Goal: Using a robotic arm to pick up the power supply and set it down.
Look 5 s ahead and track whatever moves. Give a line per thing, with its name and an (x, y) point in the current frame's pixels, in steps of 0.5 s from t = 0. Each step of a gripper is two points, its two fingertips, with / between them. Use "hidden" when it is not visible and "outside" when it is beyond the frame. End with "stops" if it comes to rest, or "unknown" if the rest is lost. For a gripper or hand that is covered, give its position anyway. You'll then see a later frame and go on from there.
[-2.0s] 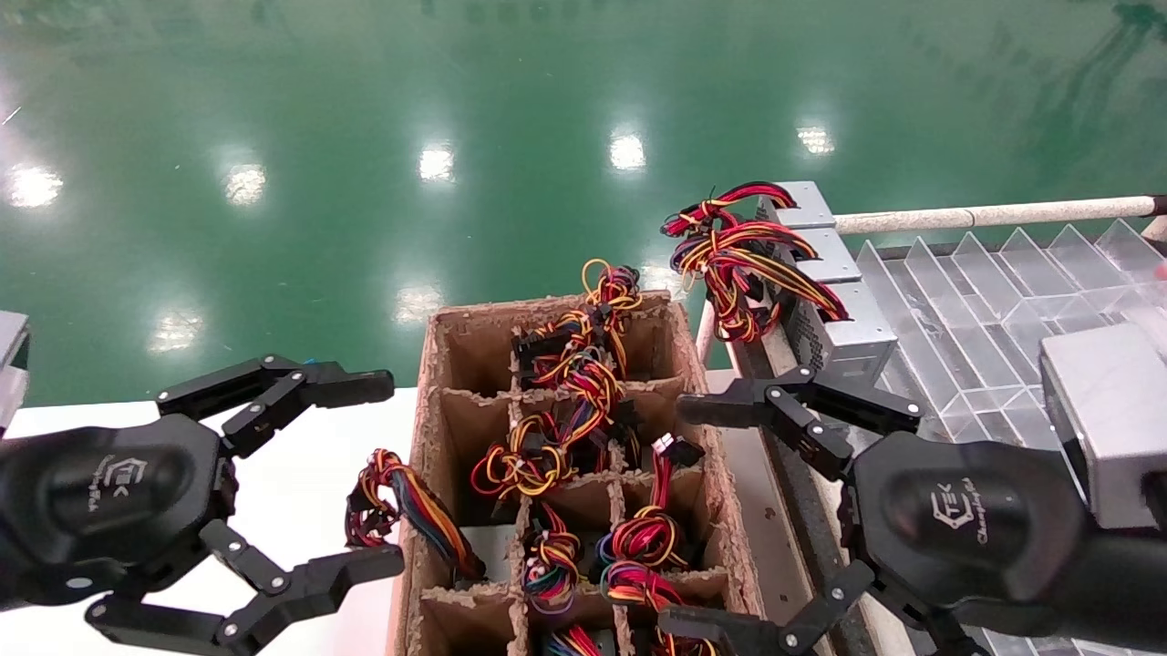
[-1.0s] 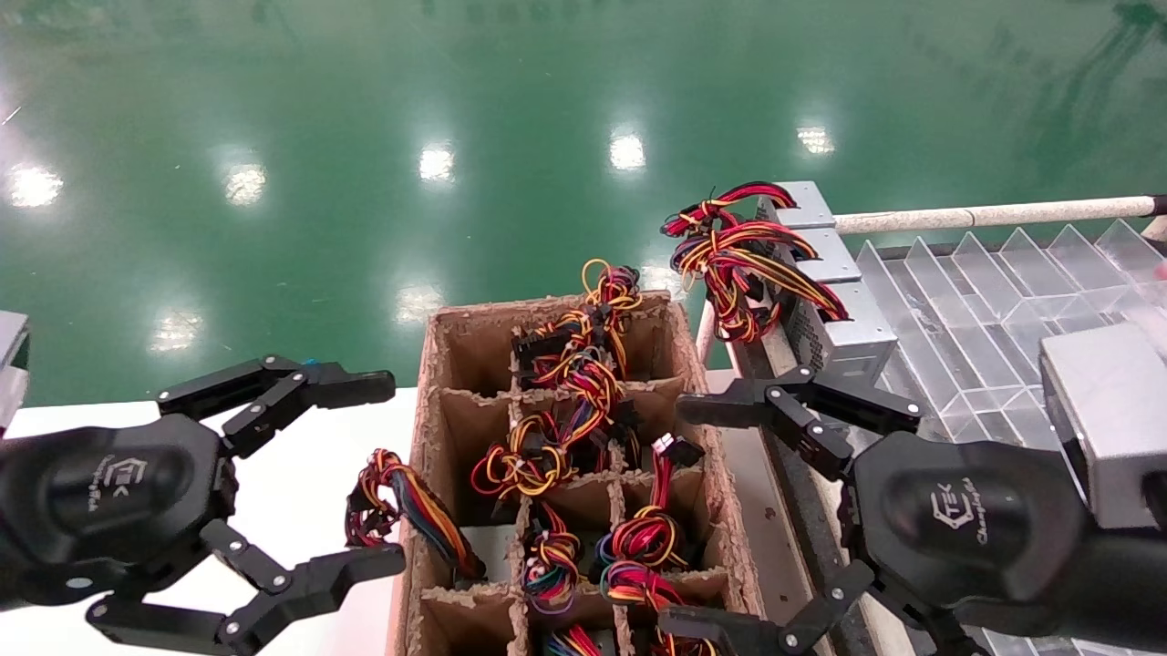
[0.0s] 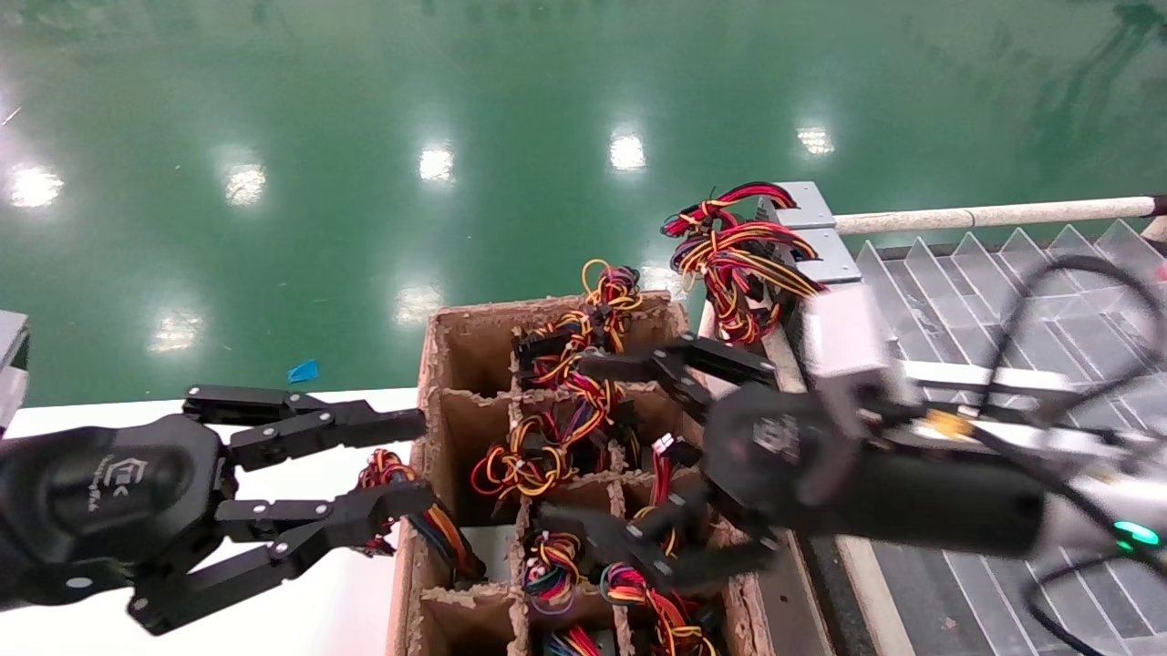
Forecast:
grey power supply with colored cables: (480, 556) (480, 556) (480, 556) (481, 555) (482, 554) (483, 532) (484, 476) (485, 421) (587, 386) (756, 366) (890, 375)
robot's left gripper: (423, 502)/(419, 418) (429, 469)/(428, 445) stops
robot's right gripper: (553, 540)/(577, 416) (411, 548)/(442, 441) (369, 575)/(397, 472) (378, 593)/(394, 507) (390, 560)/(398, 520) (402, 537)/(405, 524) (401, 480)/(403, 471) (406, 316)/(409, 306) (508, 62)/(511, 49) (781, 77)/(785, 65) (982, 151)/(987, 141)

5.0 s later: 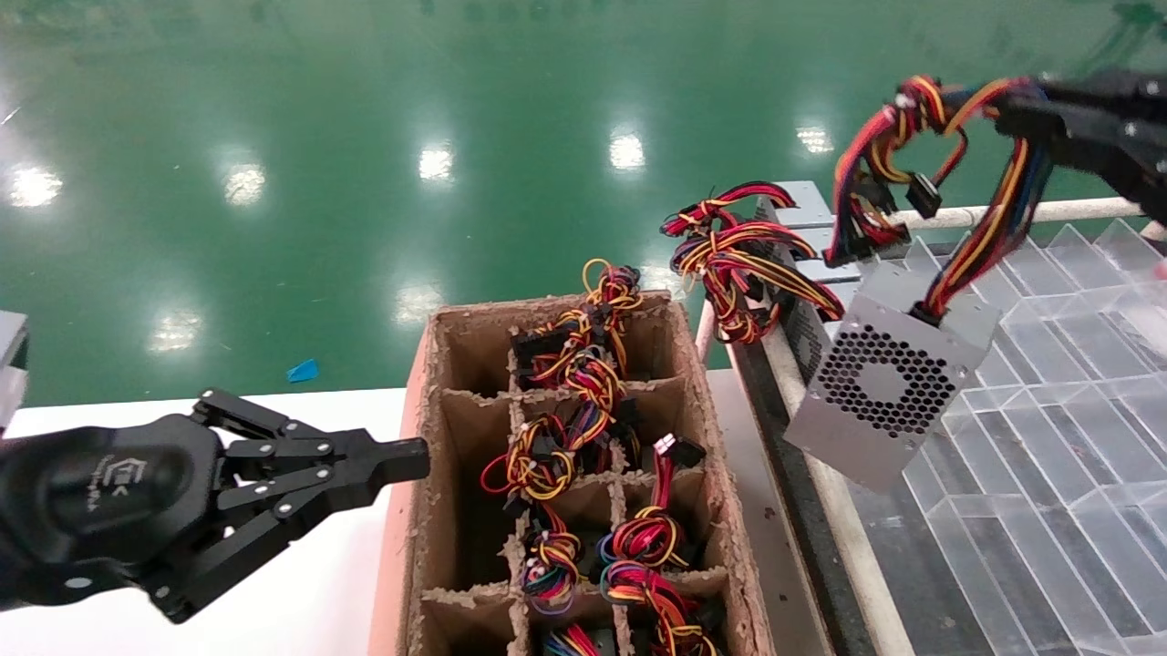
grey power supply with colored cables: (890, 375) (990, 382) (1033, 347) (965, 264) (930, 232) (896, 228) (862, 223) (857, 227) stops
robot's right gripper: (982, 151)/(987, 141) (1107, 182)/(1113, 174) (1147, 150)/(1155, 144) (1078, 69)/(1085, 65) (998, 55)/(1005, 52) (916, 54)/(922, 51) (861, 68)/(866, 65) (851, 97)/(856, 94) (841, 90)/(851, 85) (829, 83)/(859, 62) (811, 98)/(866, 51)

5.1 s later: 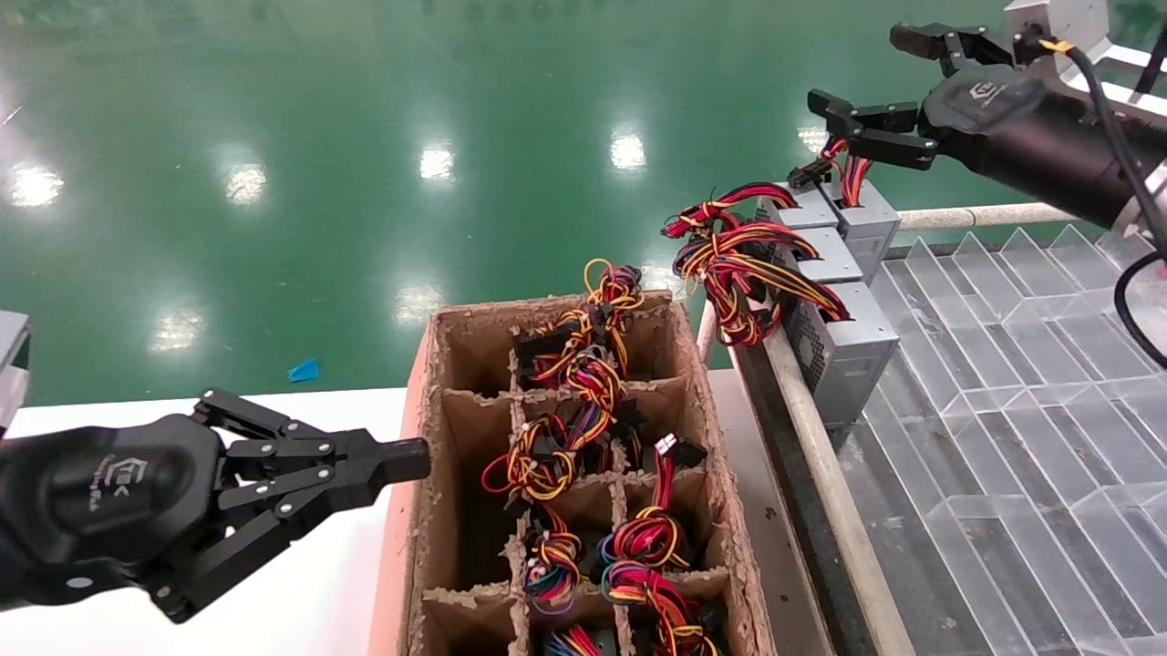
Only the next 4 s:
robot's left gripper: (429, 461)/(429, 453) (429, 461)/(429, 452) (428, 475)/(427, 440) (419, 512)/(415, 411) (401, 546)/(397, 389) (396, 554)/(392, 384) stops
robot's right gripper: (806, 104)/(863, 55) (770, 163)/(827, 98) (722, 289)/(763, 202) (681, 544)/(693, 400) outside/(674, 498) (677, 650)/(678, 474) (677, 640)/(679, 468) stops

